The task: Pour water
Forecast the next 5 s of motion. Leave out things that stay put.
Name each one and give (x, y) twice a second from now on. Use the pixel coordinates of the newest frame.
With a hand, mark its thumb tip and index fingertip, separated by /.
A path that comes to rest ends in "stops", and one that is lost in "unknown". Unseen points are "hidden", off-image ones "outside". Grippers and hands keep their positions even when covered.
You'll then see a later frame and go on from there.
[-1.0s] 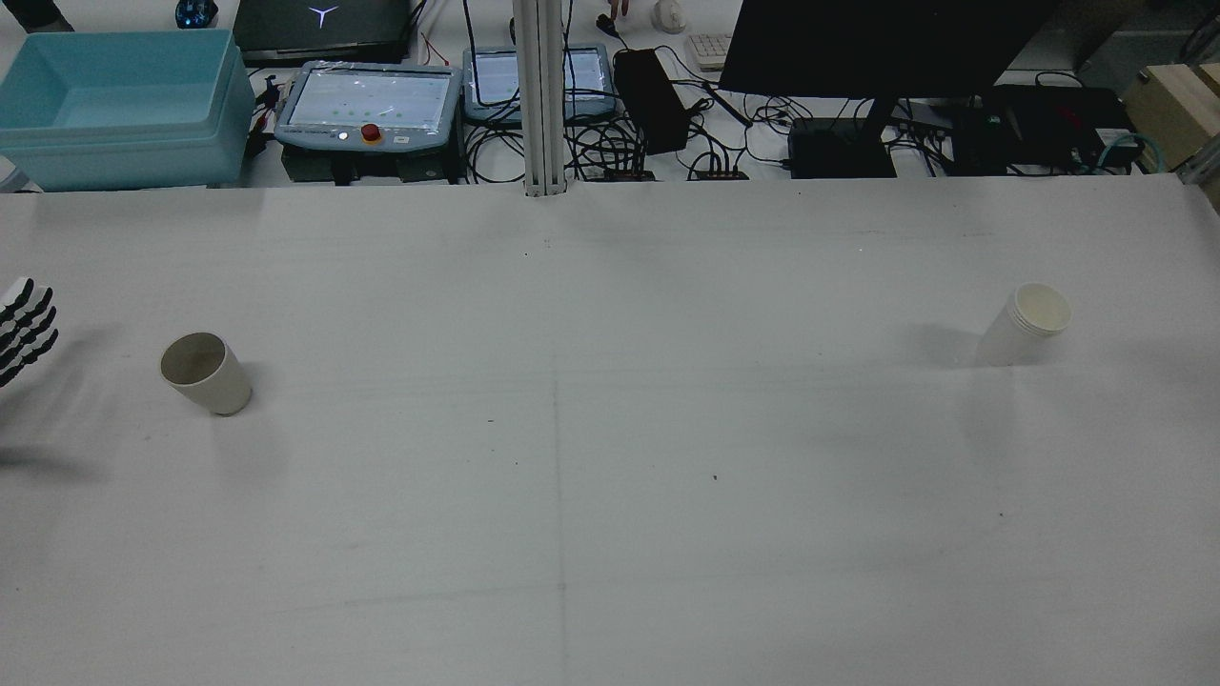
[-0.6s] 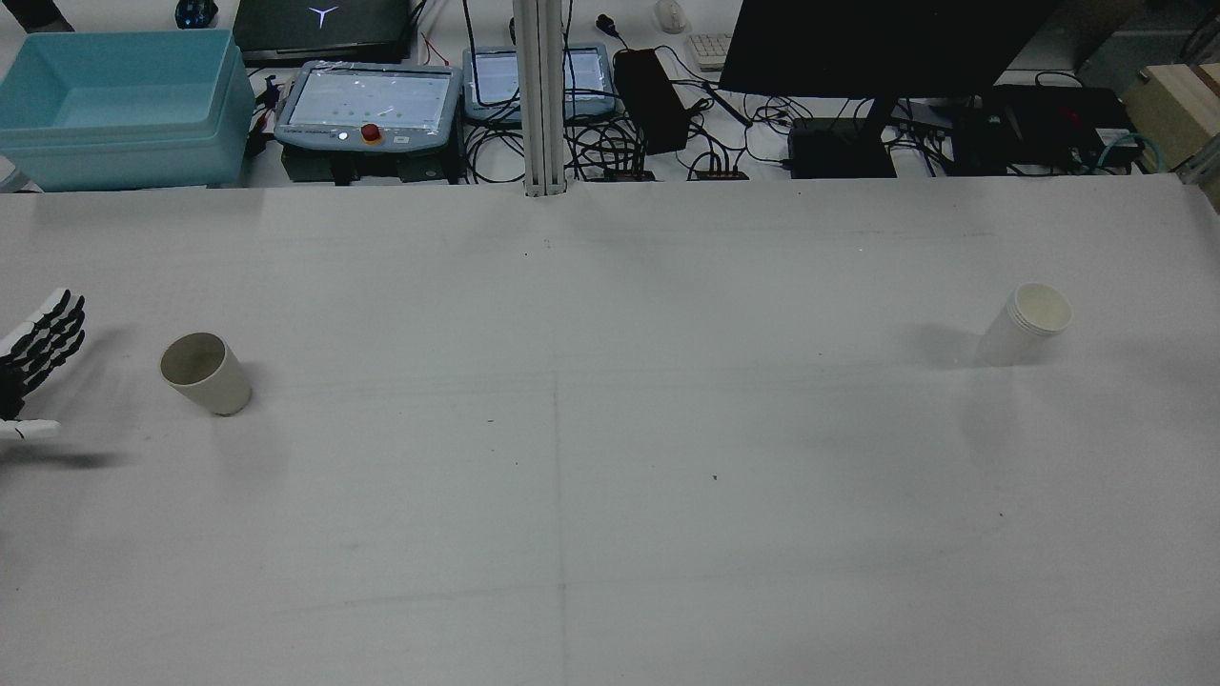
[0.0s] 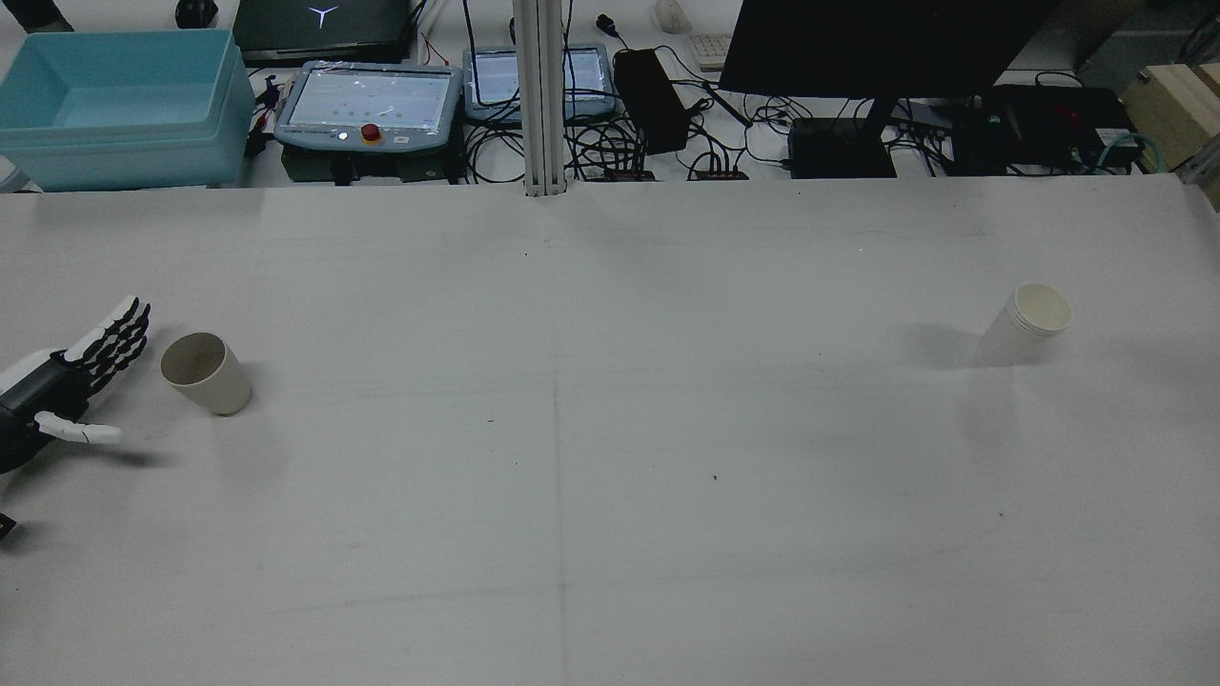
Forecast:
beige paper cup: (206, 373) (206, 373) (206, 373) (207, 373) (215, 370) (216, 360) (215, 337) (214, 312) (211, 295) stops
left robot hand: (122, 436)/(137, 297) (160, 424)/(174, 287) (194, 412)/(203, 278) (215, 416)/(223, 293) (240, 397)/(252, 337) (243, 374)/(256, 336) (240, 344)/(254, 310) (238, 313)/(253, 281) (234, 293)/(249, 263) stops
right robot hand: outside outside outside outside outside outside outside outside (1179, 341)/(1155, 259) (1072, 360)/(1073, 257) (1013, 362)/(1026, 259)

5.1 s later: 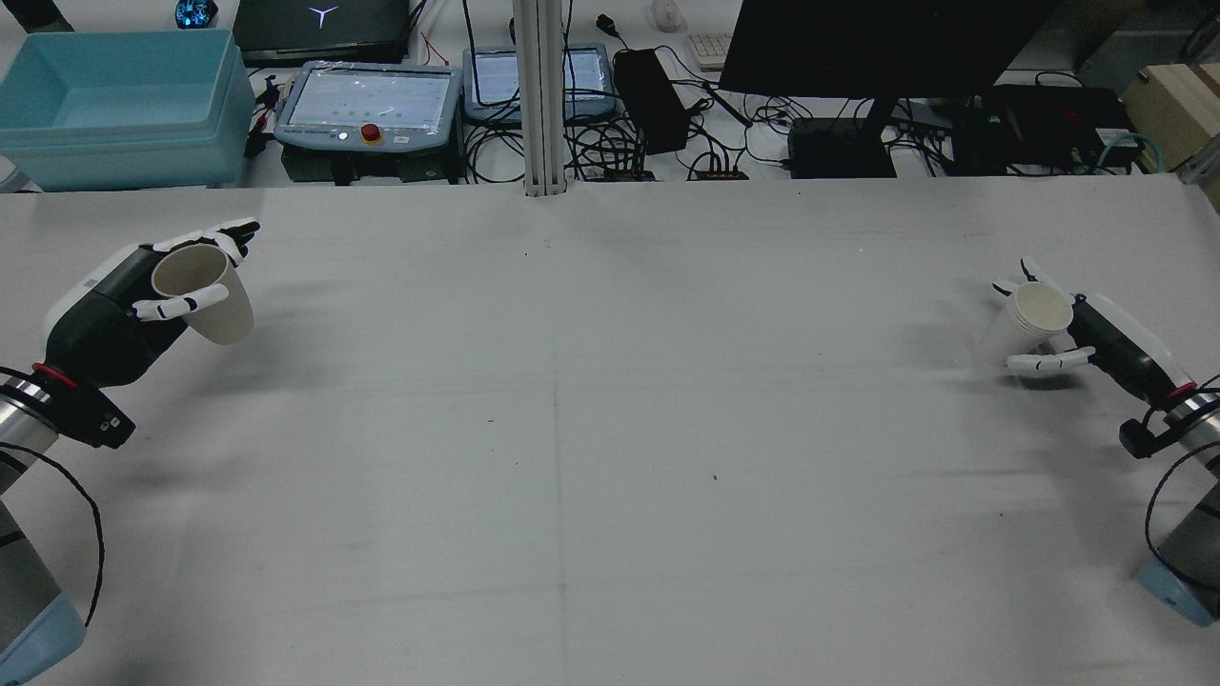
beige paper cup: (204, 293) (207, 293) (244, 289) (314, 285) (343, 298) (350, 299) (408, 287) (476, 273) (435, 256) (200, 232) (107, 284)
white stacked paper cup: (1024, 324) (1021, 322) (1031, 247) (1058, 99) (1010, 4) hidden hidden (564, 103) (712, 83) (997, 131) (1104, 210)
left robot hand: (227, 292)/(240, 261) (230, 291)/(244, 260) (268, 288)/(280, 257) (342, 283)/(352, 252) (371, 298)/(383, 268) (377, 301)/(390, 272) (436, 291)/(450, 261) (507, 279)/(520, 248) (463, 259)/(479, 229) (219, 234)/(244, 203) (126, 290)/(149, 257)
right robot hand: (1008, 362)/(1022, 259) (998, 348)/(988, 296) (998, 277)/(987, 226) (1010, 135)/(991, 90) (968, 10)/(957, 0) outside outside (583, 173)/(560, 46) (712, 158)/(675, 39) (961, 169)/(940, 138) (1071, 234)/(1045, 185)

